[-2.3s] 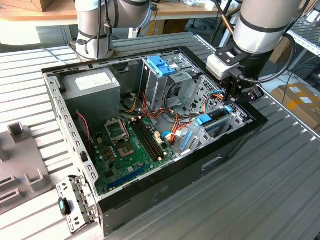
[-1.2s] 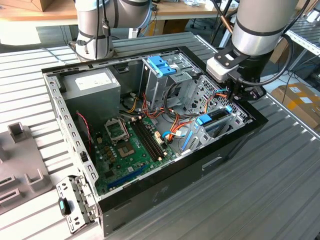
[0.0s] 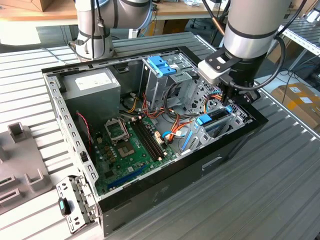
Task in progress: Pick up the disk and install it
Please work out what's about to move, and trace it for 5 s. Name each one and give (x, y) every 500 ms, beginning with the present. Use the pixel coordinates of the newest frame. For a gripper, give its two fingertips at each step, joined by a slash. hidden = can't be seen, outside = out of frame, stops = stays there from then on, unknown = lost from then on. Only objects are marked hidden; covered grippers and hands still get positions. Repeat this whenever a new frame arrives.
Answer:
gripper: (227, 100)/(229, 102) (226, 102)/(228, 104) (224, 103)/(226, 105) (223, 105)/(224, 107) (221, 106)/(223, 108) (220, 106)/(222, 108) (220, 107)/(222, 109) (219, 108)/(221, 110) (219, 108)/(221, 110) (219, 108)/(221, 111) (217, 106)/(222, 112)

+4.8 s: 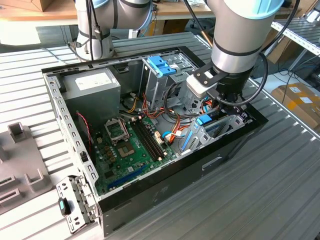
gripper: (217, 107)/(222, 112) (219, 103)/(225, 109) (225, 97)/(226, 98) (227, 96)/(227, 96) (226, 96)/(226, 96) (222, 99)/(222, 99) (217, 102)/(217, 102) (211, 105)/(211, 106) (204, 109)/(204, 109) stops

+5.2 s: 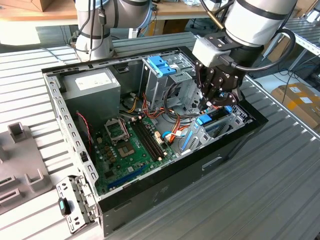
gripper: (204, 109)/(204, 109) (206, 108)/(206, 108) (207, 107)/(207, 108) (210, 106)/(210, 107) (213, 105)/(213, 105) (214, 105)/(214, 105) (214, 105)/(214, 105) (214, 105)/(214, 105) stops

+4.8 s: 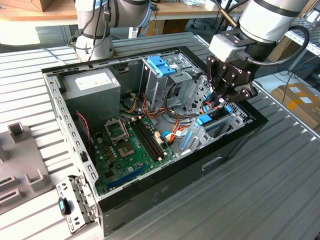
gripper: (215, 104)/(215, 104) (211, 100)/(218, 108) (211, 99)/(219, 108) (211, 98)/(220, 108) (211, 97)/(220, 107) (211, 96)/(220, 106) (211, 95)/(220, 104) (211, 93)/(220, 103) (211, 93)/(220, 103) (212, 93)/(221, 103) (214, 92)/(223, 102)

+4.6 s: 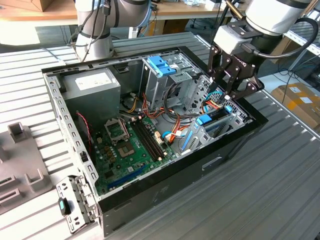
gripper: (213, 93)/(222, 102) (215, 92)/(224, 102) (217, 91)/(226, 101) (219, 91)/(228, 100) (221, 90)/(230, 99) (224, 89)/(233, 98) (227, 88)/(235, 97) (229, 87)/(238, 96) (231, 86)/(240, 95) (234, 85)/(243, 94) (237, 84)/(245, 93)

